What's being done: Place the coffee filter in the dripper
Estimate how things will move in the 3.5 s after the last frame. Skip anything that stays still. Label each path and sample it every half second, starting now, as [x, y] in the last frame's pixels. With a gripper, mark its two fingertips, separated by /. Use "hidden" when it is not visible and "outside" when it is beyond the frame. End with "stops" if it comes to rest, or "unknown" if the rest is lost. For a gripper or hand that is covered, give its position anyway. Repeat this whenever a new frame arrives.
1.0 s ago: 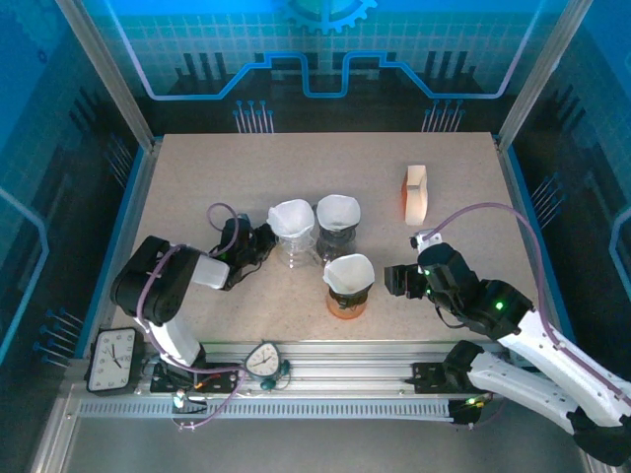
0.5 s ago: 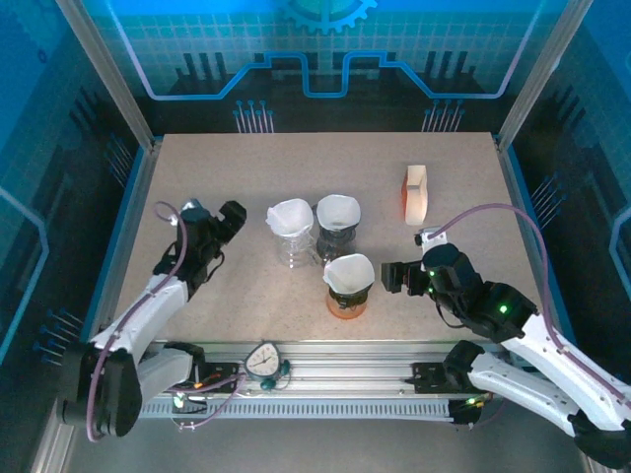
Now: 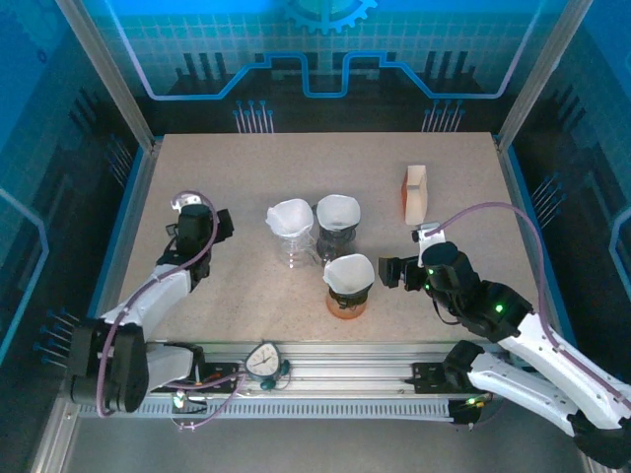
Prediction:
robot's left gripper: [184, 224]/[219, 215] [195, 225]/[228, 220] stops
robot's right gripper: [386, 257]/[423, 250] [391, 257]/[429, 252] [411, 231]/[451, 234] [425, 223]/[463, 226] [416, 221]/[451, 221] stops

